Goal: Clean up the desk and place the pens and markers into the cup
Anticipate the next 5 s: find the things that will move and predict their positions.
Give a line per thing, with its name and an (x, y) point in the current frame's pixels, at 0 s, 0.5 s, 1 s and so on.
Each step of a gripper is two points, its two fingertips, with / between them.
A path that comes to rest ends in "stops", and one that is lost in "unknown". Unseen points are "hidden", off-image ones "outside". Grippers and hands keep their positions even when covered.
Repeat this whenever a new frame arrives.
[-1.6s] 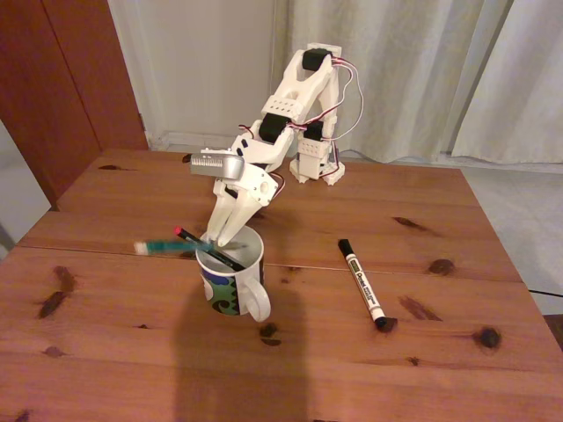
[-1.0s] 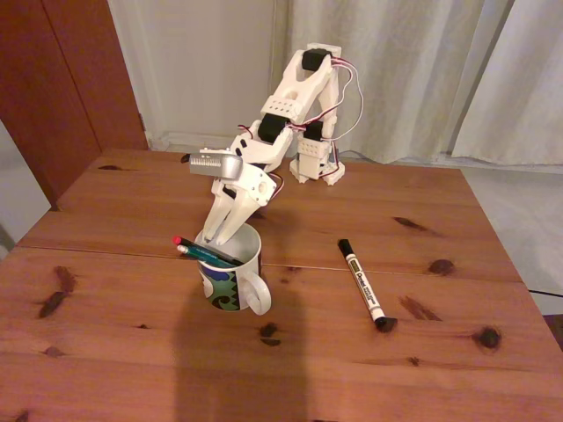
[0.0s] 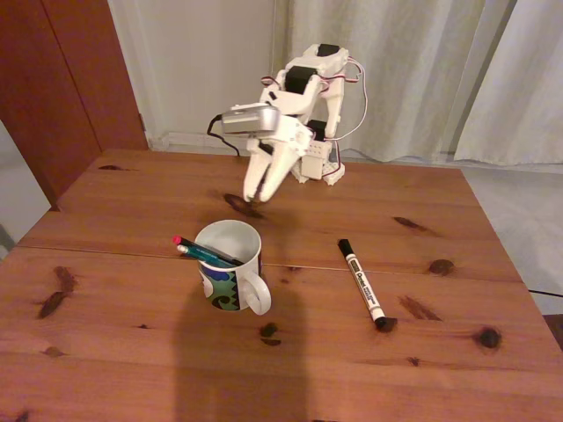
gripper: (263, 203)/(253, 202) (272, 227)/(260, 224) (276, 233)/(263, 230) (262, 230)/(250, 225) (291, 232)/(277, 229) (343, 233)/(328, 233) (341, 234)/(326, 234) (342, 219)/(328, 219) (351, 240)/(339, 240) (356, 251)/(343, 251) (368, 267)/(355, 267)

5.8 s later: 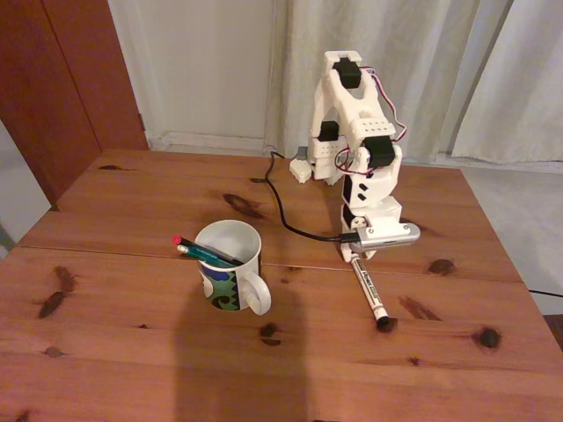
white marker with black cap: (366, 283) (366, 283) (359, 275) (337, 255) (272, 209) (211, 188) (177, 210) (182, 231) (194, 235) (197, 237) (200, 239)
gripper: (367, 263)/(355, 263) (365, 271)/(353, 271) (367, 271)/(362, 271) (349, 252)/(343, 251) (301, 218)/(295, 217) (228, 191)/(224, 191) (201, 228)/(197, 228) (211, 252)/(207, 251) (212, 254)/(202, 250) (223, 217)/(223, 217) (319, 211)/(319, 211)

